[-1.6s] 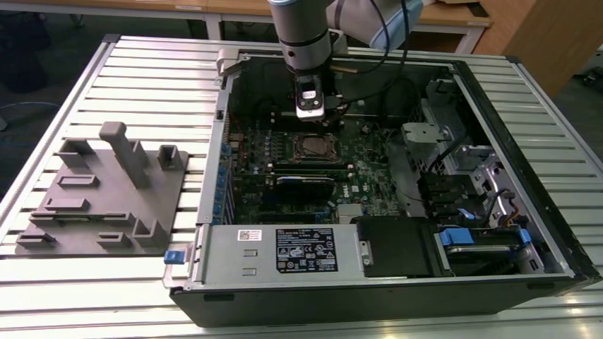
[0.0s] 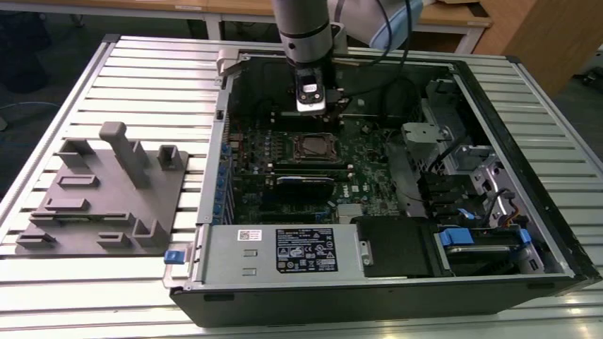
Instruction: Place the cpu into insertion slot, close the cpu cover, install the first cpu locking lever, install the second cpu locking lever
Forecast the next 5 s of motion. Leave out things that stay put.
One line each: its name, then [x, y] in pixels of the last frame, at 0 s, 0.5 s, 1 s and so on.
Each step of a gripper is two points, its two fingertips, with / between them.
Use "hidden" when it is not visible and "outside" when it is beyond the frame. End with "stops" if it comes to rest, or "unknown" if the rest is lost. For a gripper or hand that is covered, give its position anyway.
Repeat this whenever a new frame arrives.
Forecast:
gripper: [324, 128]/[324, 128] [325, 124]/[324, 124] [325, 120]/[325, 120] [326, 117]/[326, 117] [327, 114]/[326, 114] [325, 115]/[325, 115] [319, 117]/[318, 117] [312, 119]/[311, 118] stops

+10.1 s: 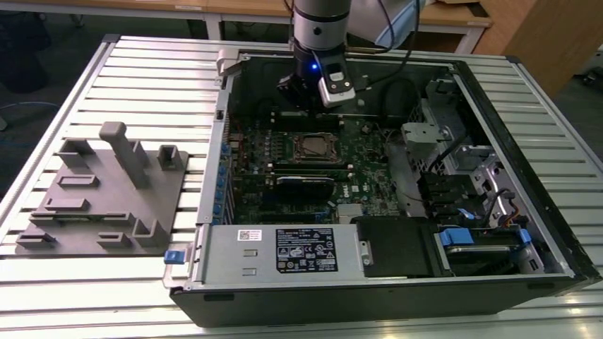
gripper: [311, 126]/[311, 126] [316, 126]/[315, 126] [316, 128]/[316, 128] [316, 131]/[316, 131] [316, 130]/[316, 130] [317, 132]/[316, 132] [317, 133]/[317, 133] [317, 135]/[317, 135] stops

